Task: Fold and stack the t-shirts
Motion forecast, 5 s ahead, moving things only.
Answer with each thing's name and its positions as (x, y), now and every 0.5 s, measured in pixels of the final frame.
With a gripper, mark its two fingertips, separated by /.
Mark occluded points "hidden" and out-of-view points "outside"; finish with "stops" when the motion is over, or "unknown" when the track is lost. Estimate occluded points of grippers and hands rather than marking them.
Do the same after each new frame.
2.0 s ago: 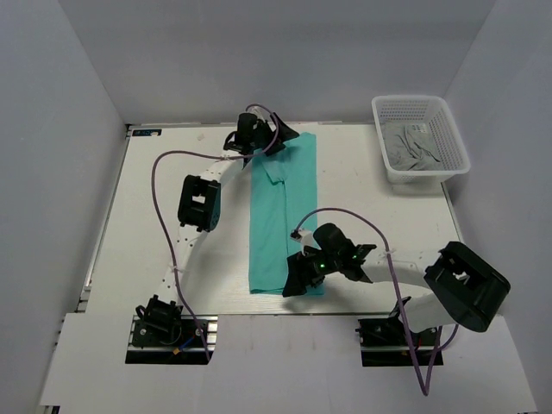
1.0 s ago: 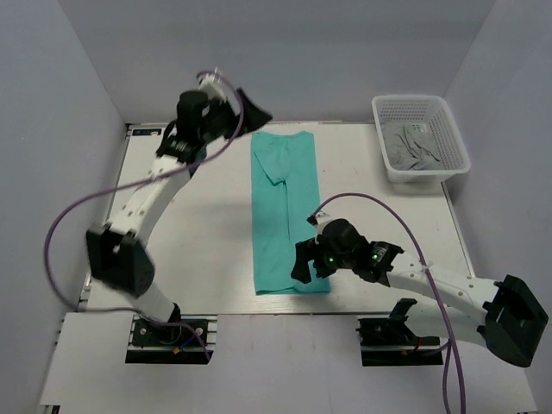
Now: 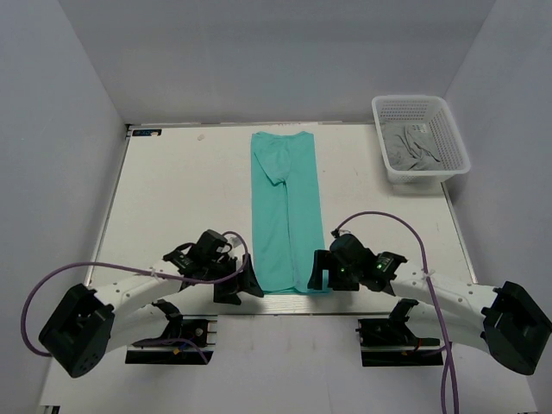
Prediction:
teal t-shirt: (287, 214) (287, 214) (287, 214) (287, 213) (286, 196) (286, 184) (287, 181) stops
robot's left gripper: (241, 302)/(263, 295) (252, 295)/(267, 291) (262, 291)/(262, 291) (260, 281)/(260, 281) (267, 241)/(267, 241) (263, 202)/(263, 202) (262, 188)/(262, 188) (259, 184)/(264, 183) (249, 156)/(272, 148) (243, 211)/(266, 204) (257, 209)/(278, 202)
robot's right gripper: (309, 285)/(332, 286) (305, 284)/(325, 286) (313, 288)/(318, 288) (319, 286)/(319, 286) (315, 244)/(315, 244) (317, 199)/(317, 199) (315, 186)/(315, 186) (307, 177)/(315, 178) (303, 156)/(326, 161) (304, 199)/(325, 203) (289, 199)/(308, 204)

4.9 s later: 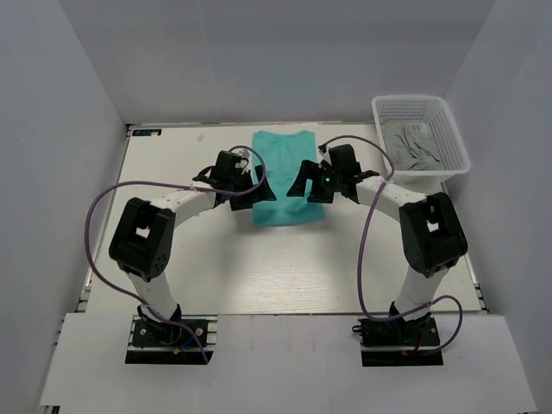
teal t-shirt: (286, 179) (288, 177) (288, 177) (288, 177) (287, 177) (286, 179) (288, 223) (289, 243) (287, 245) (286, 238) (284, 233)
robot's left gripper: (254, 206)/(275, 199) (262, 207)/(282, 199) (246, 201)/(269, 195) (248, 222)/(267, 219) (256, 220)/(263, 219) (259, 222)/(259, 222) (257, 253)/(257, 253) (257, 244)/(257, 244) (250, 227)/(250, 227) (249, 211)/(249, 211) (250, 204)/(250, 204)
robot's right gripper: (288, 194)/(307, 199) (293, 199)/(311, 205) (310, 186)/(332, 188) (316, 213)/(339, 216) (318, 217)/(329, 219) (320, 220)/(320, 220) (329, 257)/(329, 257) (333, 245)/(333, 245) (324, 223)/(324, 223) (321, 211)/(321, 211) (318, 207)/(318, 207)

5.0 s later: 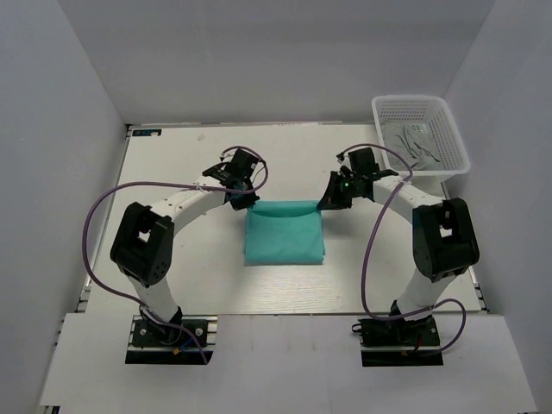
teal t-shirt: (284, 233) (283, 231) (282, 229) (281, 227) (281, 227) (281, 227) (268, 215) (215, 175) (182, 153) (169, 151) (160, 150)
robot's left gripper: (250, 204)/(250, 204) (236, 198)/(262, 188) (254, 207)/(278, 199) (253, 204)/(277, 197) (243, 203)/(269, 199) (245, 226)/(255, 225) (237, 207)/(237, 207) (182, 169)/(182, 169) (150, 150)/(150, 150) (133, 146)/(137, 145) (124, 138)/(150, 132)
robot's right gripper: (318, 207)/(318, 207) (305, 196)/(323, 201) (294, 199)/(309, 203) (294, 201)/(309, 205) (306, 212)/(322, 213) (316, 220)/(334, 222) (320, 224)/(341, 227) (320, 205)/(341, 208) (320, 198)/(343, 202) (322, 194)/(345, 197) (324, 194)/(347, 198)

